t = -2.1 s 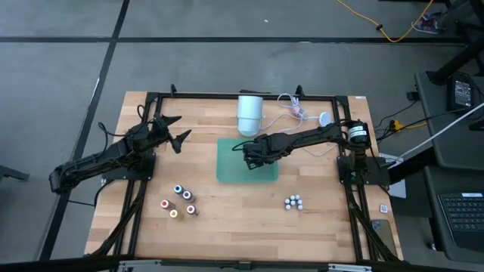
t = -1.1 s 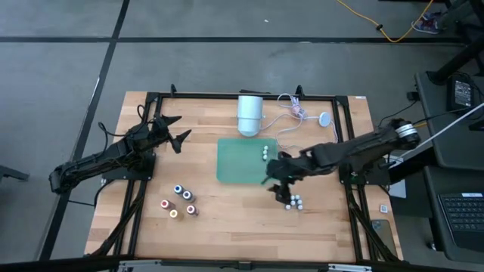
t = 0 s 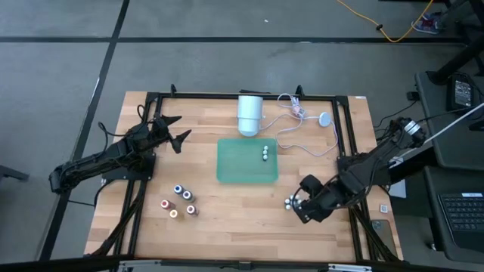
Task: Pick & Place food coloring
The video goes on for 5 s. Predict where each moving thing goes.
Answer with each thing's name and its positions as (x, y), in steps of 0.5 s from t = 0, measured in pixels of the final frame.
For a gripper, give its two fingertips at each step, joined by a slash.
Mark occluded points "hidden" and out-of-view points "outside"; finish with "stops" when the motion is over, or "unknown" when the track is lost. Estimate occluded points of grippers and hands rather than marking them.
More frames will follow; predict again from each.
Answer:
robot's right gripper: (303, 211)/(310, 205) (303, 207)/(314, 205) (300, 212)/(310, 210) (297, 209)/(307, 207) (294, 207)/(302, 204) (294, 208)/(302, 205) (298, 211)/(300, 210) (295, 220)/(297, 218) (276, 195)/(278, 193) (262, 169)/(265, 168) (261, 165)/(264, 165)

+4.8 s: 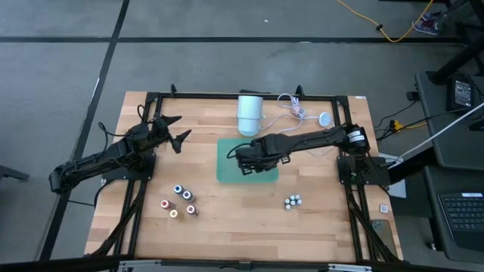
robot's right gripper: (261, 166)/(264, 165) (263, 165)/(265, 164) (264, 163)/(267, 163) (262, 162)/(267, 161) (261, 161)/(267, 160) (260, 169)/(266, 166) (273, 183)/(282, 177) (289, 205)/(296, 198) (301, 219)/(308, 211) (304, 210)/(311, 202) (298, 204)/(304, 197)

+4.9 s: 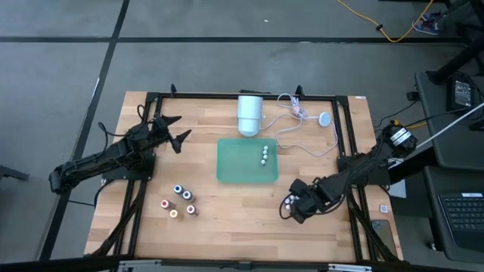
robot's right gripper: (298, 206)/(304, 198) (297, 204)/(302, 197) (296, 204)/(302, 197) (298, 202)/(300, 200) (299, 203)/(301, 201) (307, 200)/(309, 197) (298, 190)/(300, 188) (272, 169)/(274, 168) (258, 166)/(260, 165) (261, 167)/(264, 166) (263, 169)/(266, 167)

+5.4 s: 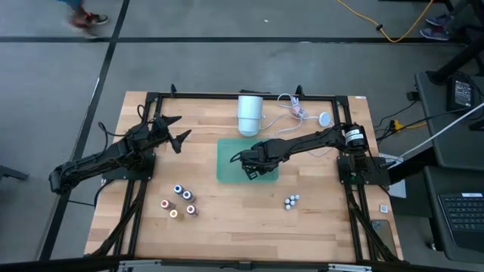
robot's right gripper: (263, 168)/(267, 166) (265, 167)/(269, 165) (261, 168)/(269, 164) (262, 170)/(272, 163) (291, 190)/(293, 175) (308, 198)/(304, 182) (299, 202)/(295, 187) (299, 204)/(296, 190) (299, 203)/(296, 191) (296, 201)/(295, 195) (296, 200)/(295, 196)

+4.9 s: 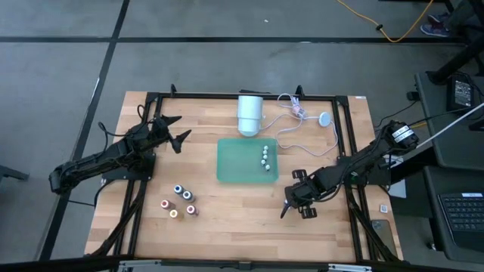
robot's right gripper: (296, 200)/(295, 196) (296, 200)/(295, 196) (298, 201)/(296, 193) (299, 197)/(299, 195) (307, 188)/(307, 185) (281, 176)/(281, 172) (264, 168)/(263, 165) (260, 168)/(260, 165) (262, 170)/(261, 164) (261, 170)/(261, 161) (273, 187)/(274, 172)

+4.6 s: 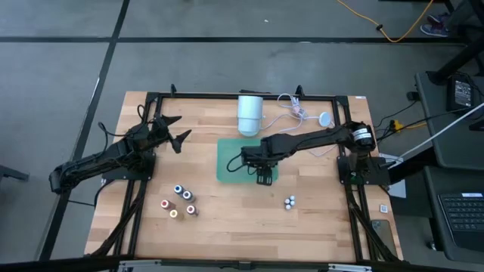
robot's right gripper: (262, 171)/(263, 161) (277, 192)/(275, 177) (288, 214)/(276, 204) (295, 213)/(282, 206) (291, 212)/(280, 205) (291, 210)/(279, 204) (289, 208)/(284, 205) (286, 208)/(283, 206) (270, 199)/(269, 195) (255, 160)/(256, 157) (255, 154)/(256, 151)

